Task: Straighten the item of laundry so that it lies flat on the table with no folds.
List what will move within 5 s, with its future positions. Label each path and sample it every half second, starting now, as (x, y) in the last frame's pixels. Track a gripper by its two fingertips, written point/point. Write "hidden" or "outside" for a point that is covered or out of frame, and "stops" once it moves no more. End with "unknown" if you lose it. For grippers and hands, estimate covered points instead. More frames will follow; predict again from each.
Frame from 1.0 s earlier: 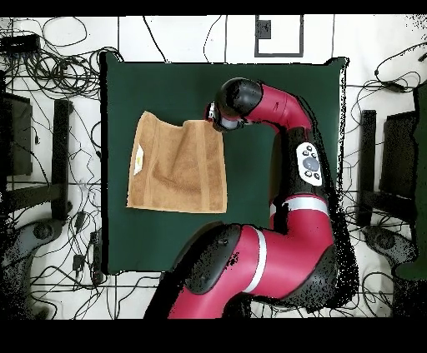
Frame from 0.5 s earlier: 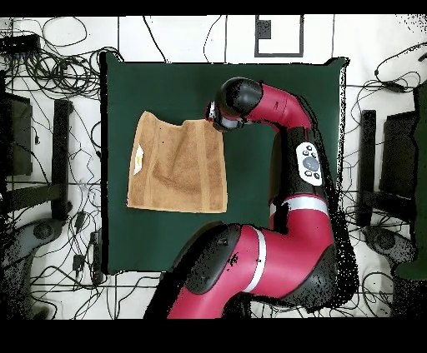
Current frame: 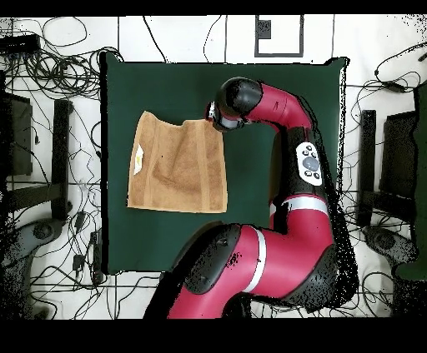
tan towel: (178, 165) (178, 165) (178, 165) (179, 164) (180, 163) (186, 159) (189, 157) stops
gripper: (219, 121)/(219, 121) (219, 121)/(219, 121) (220, 121)/(220, 121) (223, 121)/(223, 121) (225, 121)/(225, 121) (239, 122)/(239, 122) (253, 123)/(253, 123) (266, 123)/(266, 123) (270, 122)/(270, 122) (261, 126)/(261, 126) (259, 127)/(259, 127)

